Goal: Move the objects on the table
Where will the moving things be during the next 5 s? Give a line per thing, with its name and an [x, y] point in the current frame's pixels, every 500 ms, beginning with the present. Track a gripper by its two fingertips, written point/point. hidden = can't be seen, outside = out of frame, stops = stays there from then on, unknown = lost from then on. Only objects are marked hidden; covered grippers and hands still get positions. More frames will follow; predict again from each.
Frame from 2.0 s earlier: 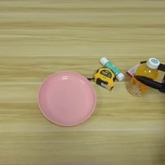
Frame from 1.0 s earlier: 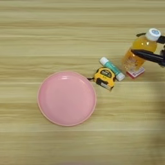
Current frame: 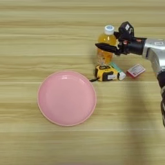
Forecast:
orange juice bottle: [106, 46] [98, 49] [91, 52] [85, 51] [77, 50] [75, 50] [72, 49] [70, 49] stops
yellow and black tape measure: [106, 73] [109, 77] stops
black robot gripper: [95, 44]/[103, 32] [87, 47]/[94, 35] [80, 50]/[87, 38] [74, 48]/[82, 37] [67, 47]/[76, 36] [64, 46]/[74, 36] [62, 46]/[72, 36] [59, 45]/[71, 35] [56, 42]/[71, 29] [56, 35]/[72, 22] [65, 18]/[84, 6]

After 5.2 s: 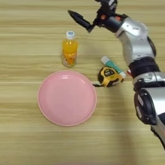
yellow and black tape measure: [109, 77] [109, 77] [109, 77] [109, 77] [109, 77] [109, 77] [108, 79] [105, 78] [99, 63] [79, 65] [69, 77]
black robot gripper: [68, 11]/[89, 0] [92, 33]/[107, 17] [111, 54]/[120, 34] [108, 71]/[113, 50] [105, 82]/[108, 61] [104, 86]/[106, 65] [101, 90]/[104, 69] [97, 88]/[101, 69] [92, 74]/[94, 53] [72, 77]/[73, 55] [63, 91]/[62, 67]

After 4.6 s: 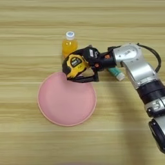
yellow and black tape measure: [75, 66] [67, 80] [67, 85] [66, 91] [66, 93] [65, 93] [65, 92] [66, 90] stops
green and white glue stick: [112, 69] hidden hidden [100, 76] [97, 78] [93, 80] stops
black robot gripper: [68, 79]/[68, 57] [61, 94]/[61, 70] [61, 99]/[60, 76] [61, 105]/[60, 82] [61, 107]/[59, 84] [61, 108]/[59, 84] [61, 101]/[59, 76] [72, 88]/[72, 65] [97, 75]/[103, 56] [121, 65]/[132, 50] [126, 69]/[140, 57]

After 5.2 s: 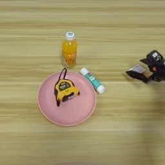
small red and white box: [136, 71] [136, 71] [135, 71] [135, 72] [134, 72] [132, 66] [116, 69] [99, 72] [82, 75] [87, 83] [88, 90]
black robot gripper: [126, 72]/[139, 60] [124, 72]/[139, 62] [124, 75]/[139, 64] [124, 76]/[138, 66] [126, 75]/[137, 67] [123, 68]/[135, 60] [109, 74]/[116, 61] [94, 80]/[97, 62] [79, 86]/[78, 63] [85, 94]/[83, 73] [86, 100]/[83, 80]

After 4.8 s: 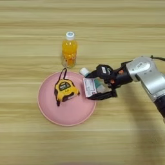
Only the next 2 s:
small red and white box: [89, 88] [86, 93] stops
black robot gripper: [87, 98]/[85, 77] [84, 103]/[81, 83] [84, 97]/[82, 75] [85, 91]/[83, 67] [85, 87]/[84, 63]

